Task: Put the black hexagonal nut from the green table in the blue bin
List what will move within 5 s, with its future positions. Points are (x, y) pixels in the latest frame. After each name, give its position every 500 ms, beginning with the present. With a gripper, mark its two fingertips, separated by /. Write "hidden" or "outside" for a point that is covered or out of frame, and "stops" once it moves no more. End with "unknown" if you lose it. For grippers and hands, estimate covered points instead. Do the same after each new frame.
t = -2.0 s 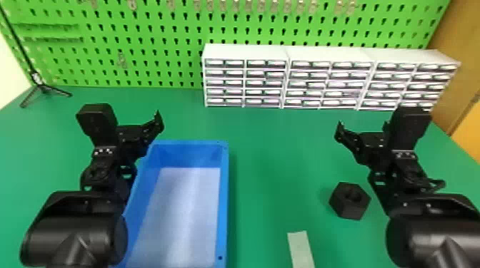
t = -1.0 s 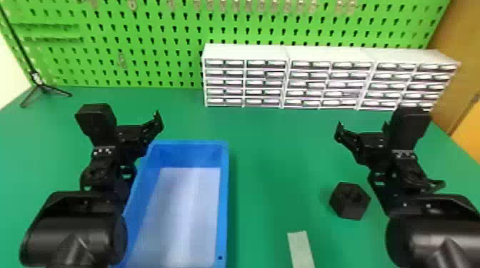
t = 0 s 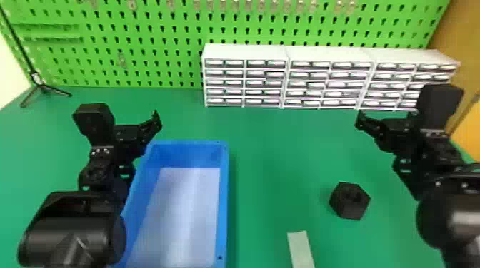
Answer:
robot's left gripper: (111, 113)/(152, 111) (108, 111)/(150, 108) (102, 113)/(144, 109) stops
robot's right gripper: (362, 112)/(406, 114) (381, 116)/(429, 117) (379, 147)/(425, 147) (366, 168)/(409, 165) (356, 183)/(397, 179) (356, 190)/(396, 187) (356, 188)/(397, 185) (354, 189)/(394, 185) (353, 188)/(393, 185) (352, 188)/(392, 185) (356, 188)/(396, 185)

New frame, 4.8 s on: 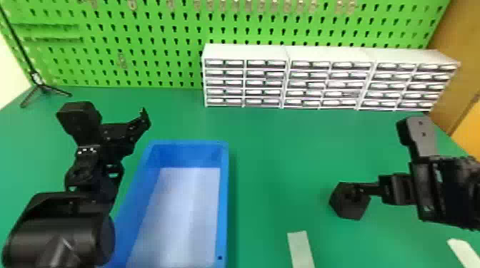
black hexagonal nut: (349, 201) (349, 201) (349, 201) (349, 201) (349, 201) (351, 201) (354, 200) (357, 196) (359, 182) (350, 149) (320, 118)
robot's right gripper: (353, 188)/(394, 185) (355, 191)/(394, 188) (349, 190)/(386, 186) (348, 185)/(381, 180) (359, 192)/(392, 186) (352, 198)/(383, 192) (356, 200)/(371, 197) (359, 199)/(366, 197) (364, 183)/(370, 182) (360, 149)/(366, 147) (324, 114)/(329, 112)

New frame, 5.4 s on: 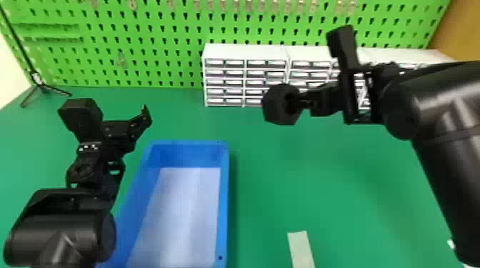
black hexagonal nut: (283, 104) (234, 118) (204, 142) (184, 166) (175, 190) (176, 194) (177, 198) stops
robot's left gripper: (99, 109)/(142, 106) (98, 108)/(141, 105) (94, 103)/(138, 101) stops
robot's right gripper: (283, 102)/(288, 100) (237, 114)/(241, 111) (205, 135)/(209, 132) (181, 162)/(186, 158) (177, 184)/(182, 180) (175, 192)/(189, 180) (177, 193)/(203, 170) (185, 175)/(212, 155) (218, 128)/(245, 117) (259, 105)/(288, 97) (294, 100)/(328, 96)

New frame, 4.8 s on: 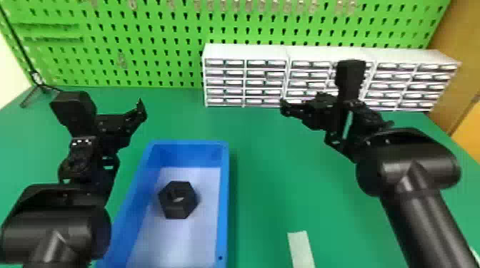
robot's left gripper: (92, 102)/(137, 100) (90, 104)/(135, 102) (91, 107)/(135, 104) (95, 112)/(139, 109) (98, 118)/(140, 115) (101, 119)/(143, 116) stops
robot's right gripper: (280, 101)/(312, 95) (307, 101)/(344, 97) (310, 107)/(349, 105) (308, 113)/(347, 110) (308, 117)/(346, 114) stops

